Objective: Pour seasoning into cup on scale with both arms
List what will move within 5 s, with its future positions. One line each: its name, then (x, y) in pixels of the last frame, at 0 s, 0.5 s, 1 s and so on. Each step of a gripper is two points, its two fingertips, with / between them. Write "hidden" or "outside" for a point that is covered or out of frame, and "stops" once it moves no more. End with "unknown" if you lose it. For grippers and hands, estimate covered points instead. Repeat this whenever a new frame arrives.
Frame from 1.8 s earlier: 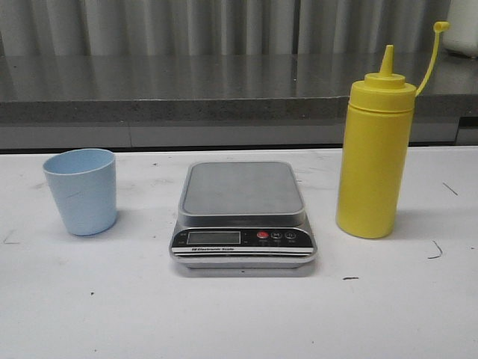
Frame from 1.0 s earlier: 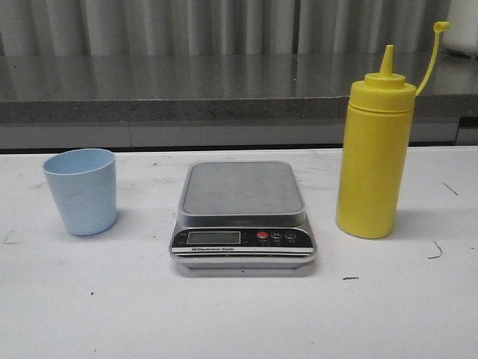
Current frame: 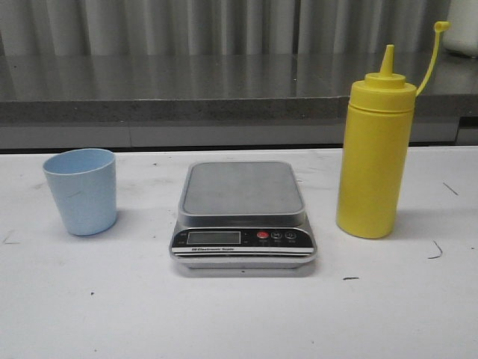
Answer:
light blue cup: (82, 191) (82, 191) (82, 191) (82, 191) (83, 191) (83, 191) (164, 130) (238, 88) (241, 140) (239, 152) (238, 153)
robot's left gripper: outside outside outside outside/(33, 118) (33, 161)/(70, 163) (53, 167)/(63, 167) (102, 98)/(104, 97) (209, 62)/(210, 62) (215, 127)/(216, 127) (202, 125)/(226, 127) (147, 23)/(177, 24)

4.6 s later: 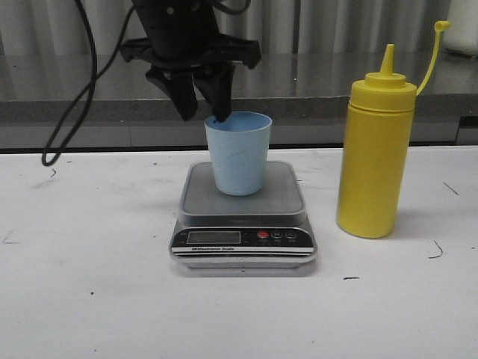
yellow squeeze bottle: (376, 152) (376, 152) (376, 152) (376, 152) (376, 152) (376, 152) (376, 152) (376, 152) (376, 152) (378, 150) (377, 96)
robot's left gripper: (196, 112)/(221, 115) (114, 10)/(145, 9) outside stops
robot's right gripper: outside outside outside outside outside outside (420, 141)/outside (370, 169)/(424, 162) (344, 156)/(393, 152) (344, 157)/(384, 154) (347, 116)/(384, 100)

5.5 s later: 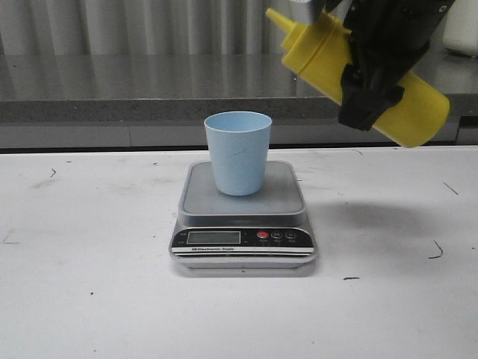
yellow squeeze bottle: (364, 81) (362, 69) (361, 60) (362, 64) (378, 88) (395, 112) (390, 129) (390, 137) stops
robot's right gripper: (349, 109)/(362, 78) (360, 110)/(352, 74) (368, 80)/(353, 43) (355, 86)/(368, 48) (393, 78)/(433, 62) (374, 122)/(405, 113) (360, 141)/(391, 135) (353, 136)/(392, 130) (408, 154)/(458, 153) outside outside

